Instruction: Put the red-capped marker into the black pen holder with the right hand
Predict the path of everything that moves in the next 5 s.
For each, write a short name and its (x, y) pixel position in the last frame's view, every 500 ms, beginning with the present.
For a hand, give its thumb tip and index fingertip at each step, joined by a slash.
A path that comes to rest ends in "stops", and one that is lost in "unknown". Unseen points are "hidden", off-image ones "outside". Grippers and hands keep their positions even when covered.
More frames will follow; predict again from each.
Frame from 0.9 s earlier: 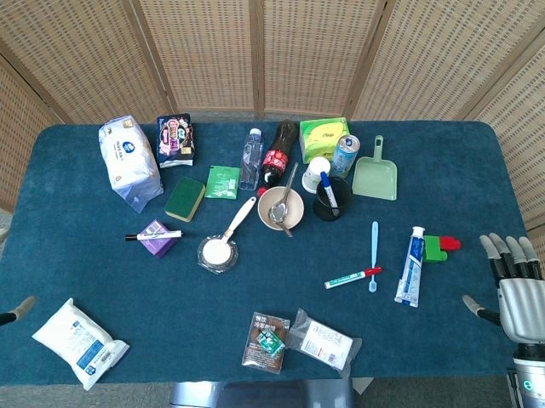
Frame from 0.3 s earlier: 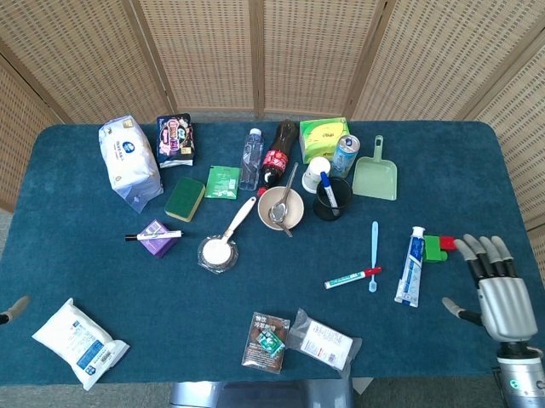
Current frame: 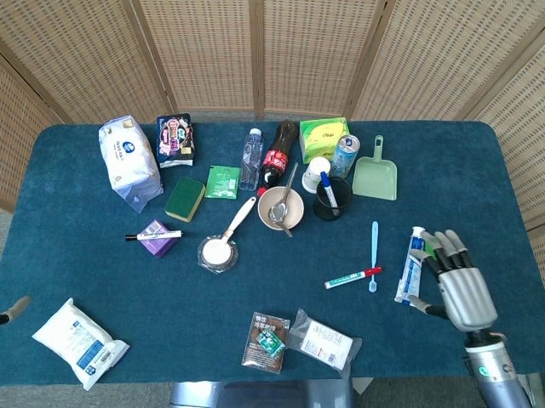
red-capped marker: (353, 278) (353, 278) (353, 278) (353, 278) (353, 278) (353, 278) (353, 278) (353, 277) (348, 260) (332, 225) (304, 193)
left robot hand: (28, 298)/(0, 231) (32, 298)/(3, 230) (32, 298)/(4, 230) (30, 297)/(3, 229) (33, 298)/(7, 229) (35, 298)/(10, 229) (38, 298)/(15, 230) stops
right robot hand: (409, 298)/(411, 252) (364, 298)/(356, 259) (339, 291)/(331, 265) (335, 286)/(327, 265) (338, 287)/(330, 268) (337, 287)/(330, 269) (340, 286)/(335, 271) (339, 284)/(338, 272) (336, 268)/(334, 256) (320, 232)/(319, 220) (295, 195)/(294, 182)

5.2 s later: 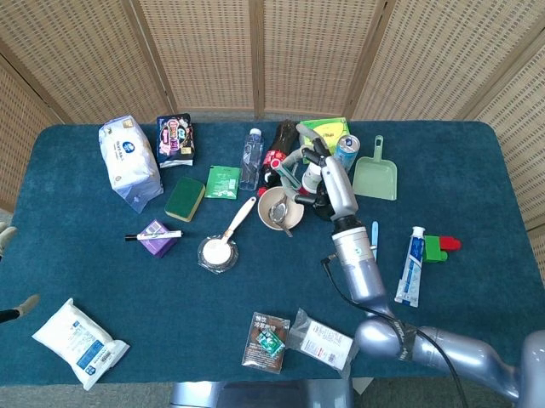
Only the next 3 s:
red-capped marker: (290, 178) (292, 181) (307, 175) (324, 175) (333, 182) (330, 191) (330, 191)
right robot hand: (284, 178)/(283, 165) (286, 179)/(287, 166) (303, 176)/(305, 161) (320, 173)/(324, 159) (333, 174)/(335, 158) (354, 176)/(353, 150) (383, 189)/(384, 152)

